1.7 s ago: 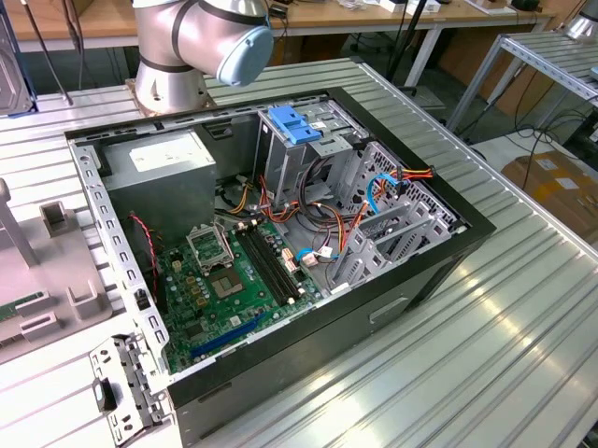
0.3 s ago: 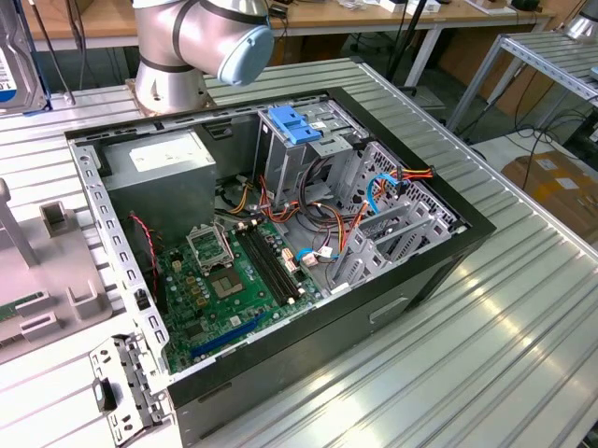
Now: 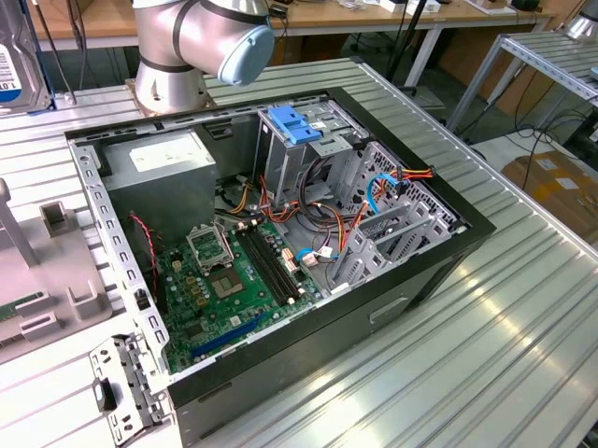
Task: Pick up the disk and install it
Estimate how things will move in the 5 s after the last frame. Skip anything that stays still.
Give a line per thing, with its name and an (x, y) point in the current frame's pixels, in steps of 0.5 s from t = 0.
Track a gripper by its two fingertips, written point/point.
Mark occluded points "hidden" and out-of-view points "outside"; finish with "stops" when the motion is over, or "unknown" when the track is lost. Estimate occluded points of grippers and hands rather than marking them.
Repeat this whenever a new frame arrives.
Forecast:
hard disk in blue caddy: (8, 49) (10, 49) (13, 48) (15, 48) (17, 49) (19, 50) (21, 51) (24, 52) (26, 53) (28, 55) (31, 57)

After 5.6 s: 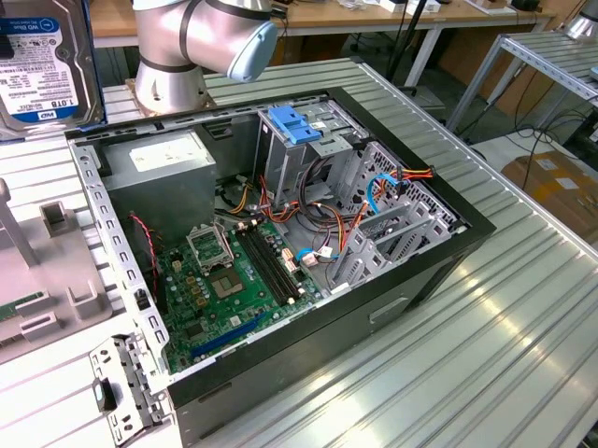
hard disk in blue caddy: (35, 60) (38, 62) (42, 65) (45, 68) (48, 71) (53, 75) (59, 79) (66, 83) (73, 87) (80, 92) (88, 94)
gripper: outside outside/(3, 63) (1, 49)/(7, 66) (5, 51)/(11, 69) (9, 55)/(15, 73) (13, 59)/(19, 77) (17, 65)/(23, 83) (23, 71)/(30, 90) (37, 78)/(45, 97) (47, 80)/(55, 99) (58, 82)/(67, 101)

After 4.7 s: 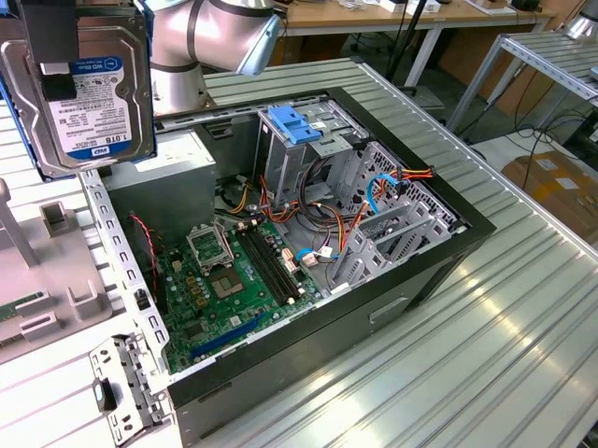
hard disk in blue caddy: (83, 93) (91, 95) (99, 97) (106, 99) (113, 101) (120, 104) (129, 108) (138, 112) (147, 116) (156, 120) (163, 124)
gripper: (51, 80)/(59, 99) (62, 83)/(71, 102) (70, 84)/(79, 104) (78, 87)/(87, 106) (87, 90)/(97, 110) (94, 93)/(104, 113) (103, 98)/(114, 118) (112, 101)/(122, 121) (121, 104)/(132, 125) (132, 109)/(143, 129) (138, 114)/(150, 134)

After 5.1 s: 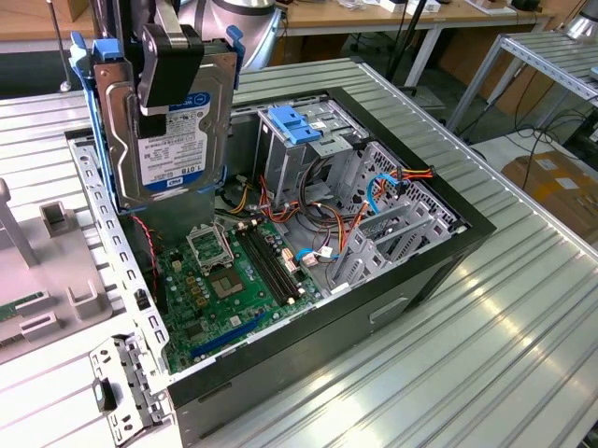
hard disk in blue caddy: (164, 125) (171, 130) (177, 134) (183, 138) (190, 142) (196, 146) (203, 150) (211, 155) (219, 160) (227, 165) (240, 170)
gripper: (139, 114)/(151, 135) (146, 120)/(159, 141) (153, 125)/(166, 146) (158, 128)/(171, 150) (165, 133)/(178, 156) (172, 138)/(186, 161) (178, 143)/(193, 166) (185, 148)/(200, 171) (192, 154)/(207, 178) (202, 159)/(217, 183) (214, 163)/(231, 187)

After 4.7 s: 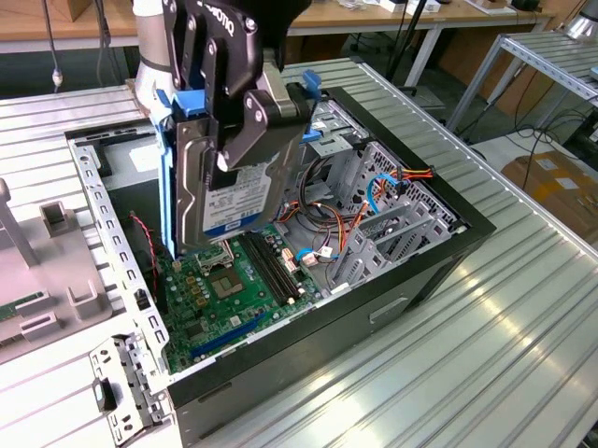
hard disk in blue caddy: (231, 167) (245, 171) (265, 173) (292, 171) (308, 170) (317, 168) (325, 166) (336, 164) (346, 163) (355, 161) (365, 165)
gripper: (206, 160)/(221, 185) (222, 164)/(238, 189) (238, 167)/(255, 191) (256, 167)/(273, 190) (290, 162)/(308, 184) (299, 160)/(317, 182) (306, 159)/(324, 180) (318, 156)/(336, 177) (327, 154)/(345, 175) (336, 153)/(354, 174) (345, 156)/(364, 176)

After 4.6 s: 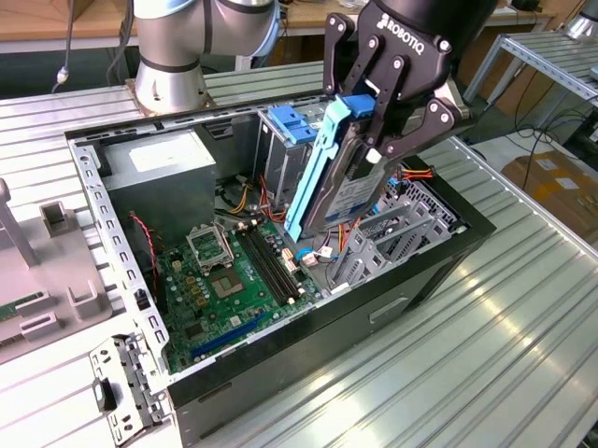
hard disk in blue caddy: (357, 161) (367, 166) (377, 171) (387, 175) (397, 176) (409, 175) (419, 173) (426, 172) (433, 171) (441, 169) (451, 167)
gripper: (338, 153)/(356, 174) (347, 156)/(365, 177) (357, 162)/(376, 183) (368, 167)/(387, 188) (380, 166)/(399, 187) (391, 165)/(411, 185) (398, 164)/(418, 184) (406, 162)/(425, 182) (413, 161)/(433, 181) (422, 159)/(442, 179) (432, 157)/(452, 176)

